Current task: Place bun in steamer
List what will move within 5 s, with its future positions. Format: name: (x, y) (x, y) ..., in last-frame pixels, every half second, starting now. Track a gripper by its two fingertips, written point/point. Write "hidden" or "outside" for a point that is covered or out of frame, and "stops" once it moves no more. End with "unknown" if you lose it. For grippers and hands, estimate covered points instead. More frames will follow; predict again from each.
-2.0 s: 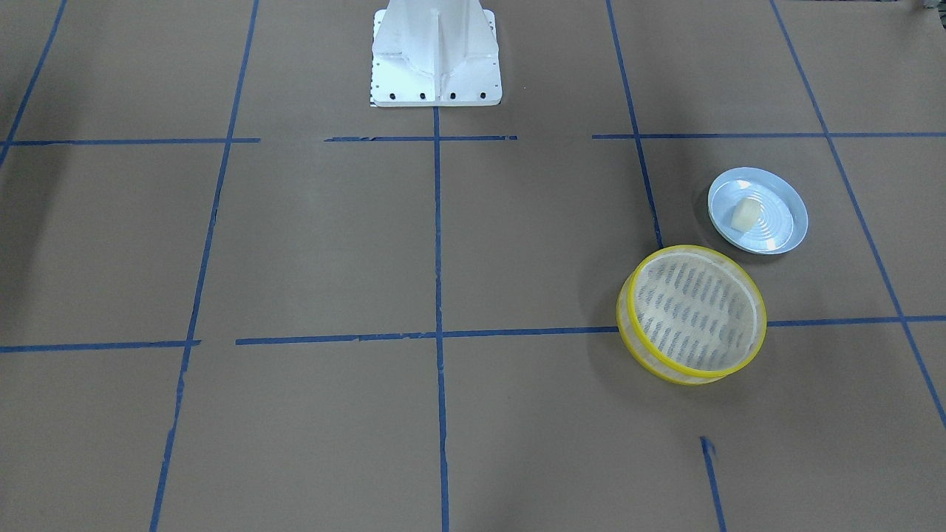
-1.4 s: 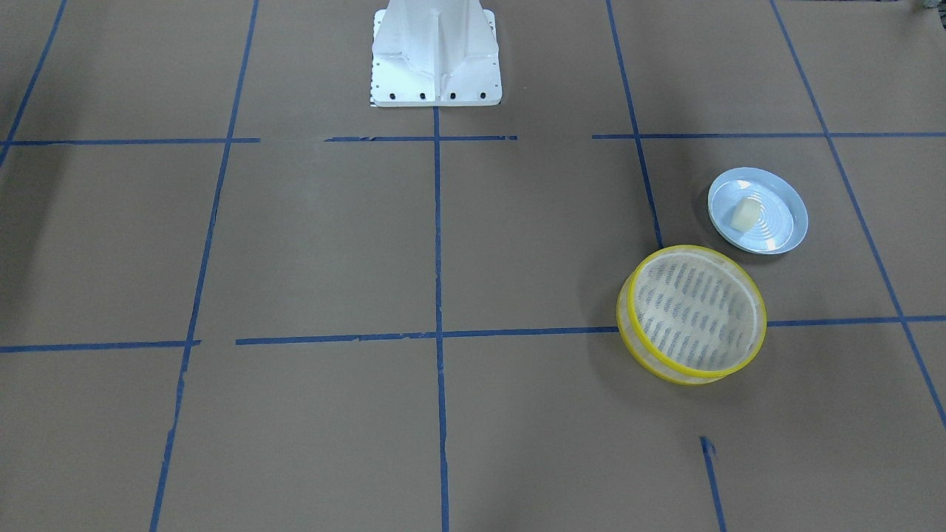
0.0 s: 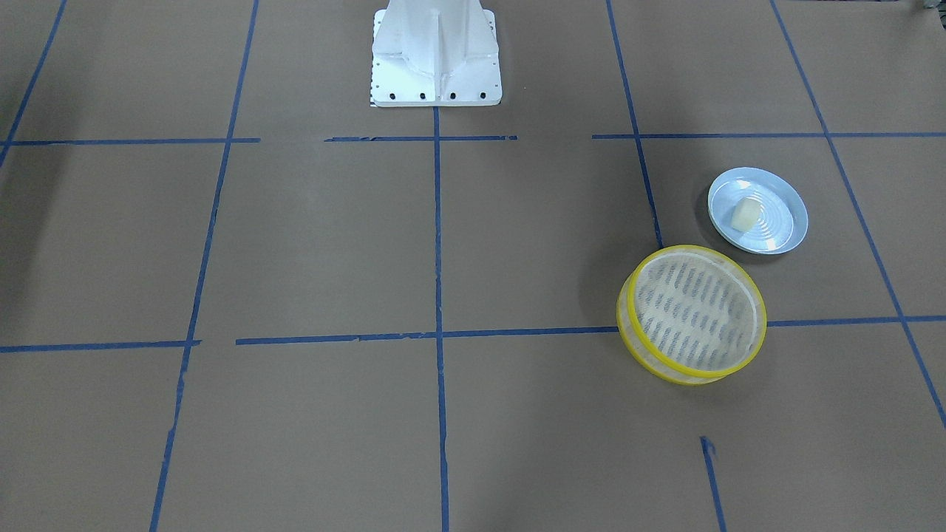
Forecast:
robot's left gripper: outside outside/(945, 160) (903, 176)/(847, 171) (826, 176)/(778, 175) (776, 198)/(730, 199) (774, 207)/(728, 209) (772, 211)/(727, 212) (769, 210)/(724, 211) (763, 210)/(725, 211) (750, 212)/(734, 212) (745, 210)/(738, 210)

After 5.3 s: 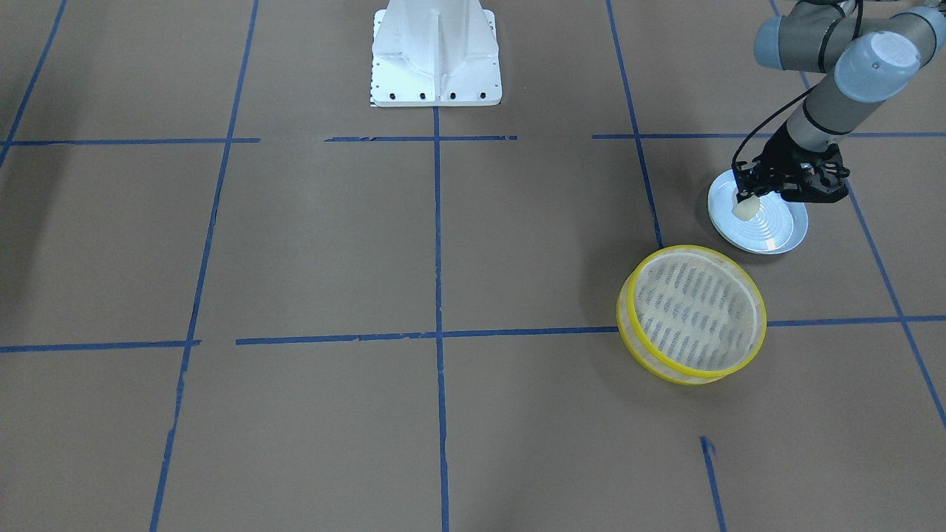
white bun: (746, 207) (736, 232) (726, 257) (717, 279) (709, 290) (701, 302) (696, 309) stops
robot's left gripper: (746, 200)/(740, 200) (800, 205)/(793, 205) (765, 241)/(757, 241) (710, 280)/(702, 279) (696, 297)/(688, 296) (702, 305)/(691, 305) (719, 305)/(678, 301) (752, 283)/(694, 274) (910, 251)/(847, 244) outside outside

